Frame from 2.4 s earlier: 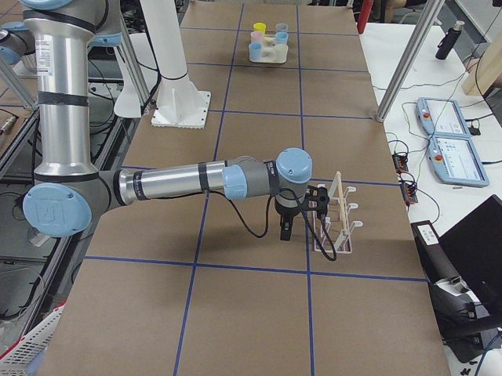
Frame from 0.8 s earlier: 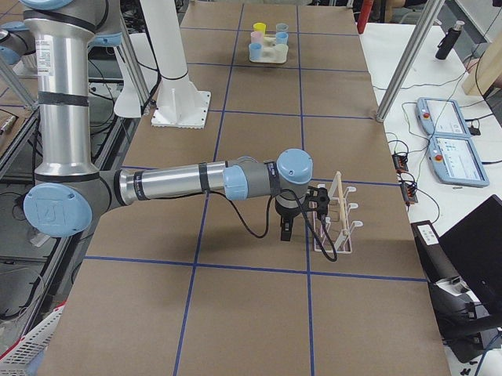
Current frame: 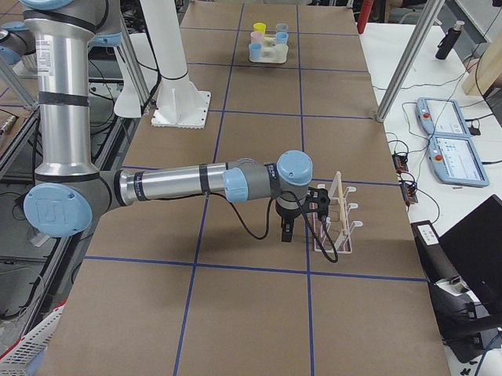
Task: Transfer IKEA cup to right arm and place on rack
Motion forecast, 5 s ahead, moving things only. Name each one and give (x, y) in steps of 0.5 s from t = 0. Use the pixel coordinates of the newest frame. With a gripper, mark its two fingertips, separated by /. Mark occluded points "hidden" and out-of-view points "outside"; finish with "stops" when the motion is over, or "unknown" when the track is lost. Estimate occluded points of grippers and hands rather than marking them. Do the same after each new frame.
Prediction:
robot's left gripper: outside outside outside/(277, 2) (272, 11)/(271, 16) (266, 15)/(265, 21) (264, 17)/(262, 23) (261, 19)/(260, 25) stops

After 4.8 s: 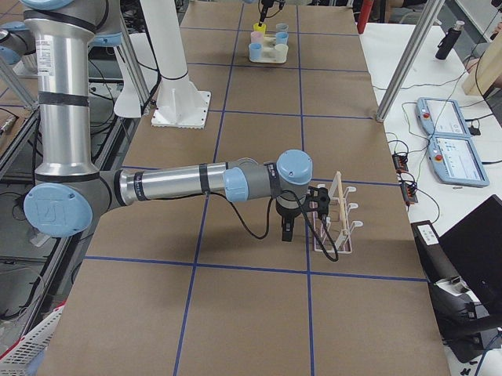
yellow cup: (260, 30) (259, 27) (259, 24) (264, 20) (275, 16) (286, 12) (291, 16) (295, 25) (301, 34) (306, 37) (306, 35)
robot's left gripper: (260, 22)/(259, 27) (259, 25)/(259, 25) (257, 21)/(257, 21) (261, 10)/(261, 11) (272, 4)/(272, 4) (283, 3)/(283, 3) (288, 8)/(288, 8) (289, 19)/(290, 19) (295, 31)/(295, 31) (301, 35)/(301, 35) (301, 34)/(301, 34)
robot's right gripper: (287, 211)/(286, 236) (287, 210)/(286, 236) (288, 209)/(287, 235) (292, 200)/(293, 225) (295, 183)/(303, 206) (293, 171)/(305, 191) (299, 154)/(309, 174) (302, 132)/(308, 153) (302, 117)/(304, 137) (299, 100)/(298, 120) (299, 84)/(296, 105)

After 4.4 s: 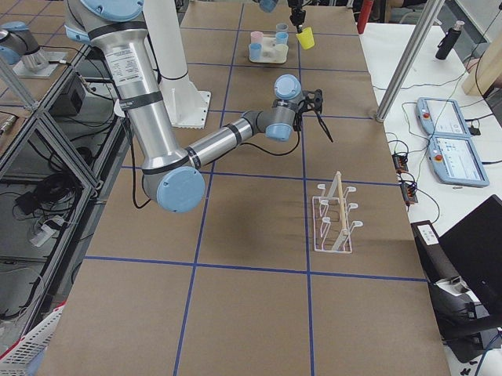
yellow cup: (306, 38) (306, 36) (307, 34) (303, 29) (298, 23) (292, 21) (285, 24) (279, 28) (274, 30) stops
robot's left gripper: (300, 34)/(300, 34) (301, 35)/(301, 35) (300, 35)/(301, 34) (298, 31)/(298, 31) (293, 21)/(293, 21) (281, 25)/(282, 25) (273, 28)/(273, 28) (269, 29)/(269, 29) (264, 32)/(264, 32) stops
robot's right gripper: (299, 105)/(299, 125) (299, 87)/(297, 108) (298, 76)/(295, 98) (295, 63)/(293, 85) (292, 51)/(288, 73) (289, 39)/(285, 60) (280, 29)/(276, 49) (277, 28)/(273, 48) (278, 26)/(274, 46) stops

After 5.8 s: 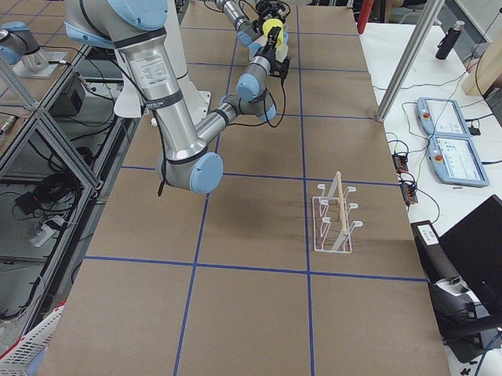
yellow cup: (273, 32) (291, 66) (308, 100) (319, 132) (329, 164) (321, 172) (315, 177) (314, 180) (317, 183) (320, 185) (320, 188)
robot's left gripper: (262, 31)/(278, 18) (272, 34)/(285, 16) (283, 50)/(292, 35) (297, 43)/(303, 34) (308, 32)/(313, 27) (308, 28)/(312, 25) stops
robot's right gripper: (279, 29)/(277, 43) (293, 58)/(292, 74) (316, 93)/(316, 110) (337, 123)/(339, 141) (332, 153)/(339, 169) (319, 165)/(326, 180) (313, 169)/(321, 183) (318, 169)/(325, 183) (321, 173)/(328, 186) stops

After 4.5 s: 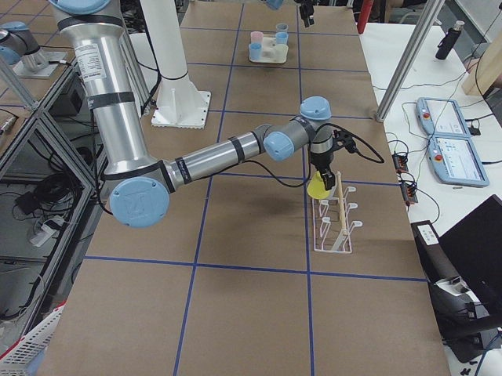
robot's left gripper: (307, 27)/(311, 25) (307, 27)/(311, 24) (306, 27)/(310, 24) (306, 27)/(310, 25) (306, 25)/(309, 24) (300, 14)/(300, 17) (281, 14)/(280, 19) (265, 24)/(264, 29) (259, 29)/(258, 35) (257, 32)/(256, 36) (254, 30)/(254, 30)
robot's right gripper: (321, 176)/(328, 189) (321, 176)/(328, 189) (321, 180)/(328, 193) (323, 181)/(332, 196) (321, 164)/(330, 183) (319, 160)/(327, 178) (316, 161)/(324, 179) (315, 158)/(323, 177) (313, 151)/(320, 169) stops

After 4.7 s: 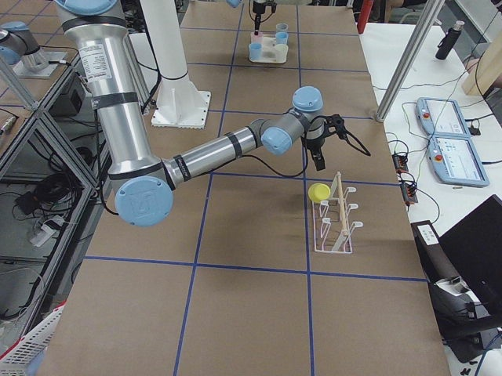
pink cup: (256, 39) (260, 29) (263, 19) (271, 11) (282, 9) (284, 13) (286, 18) (285, 20) (282, 16) (278, 11) (273, 11)
robot's left gripper: (256, 34)/(255, 36) (256, 26)/(256, 26) (258, 15)/(258, 15) (269, 7)/(269, 7) (281, 3)/(281, 3) (282, 16)/(282, 15) (282, 19)/(282, 18) (281, 21)/(281, 21) (276, 18)/(277, 18) (271, 14)/(271, 13) (265, 12)/(265, 11)
robot's right gripper: (312, 150)/(319, 169) (312, 150)/(319, 169) (313, 148)/(319, 167) (314, 130)/(315, 150) (307, 101)/(304, 124) (296, 86)/(292, 111) (290, 72)/(286, 97) (292, 53)/(286, 79) (287, 35)/(281, 60) (276, 23)/(270, 46) (268, 17)/(262, 39)

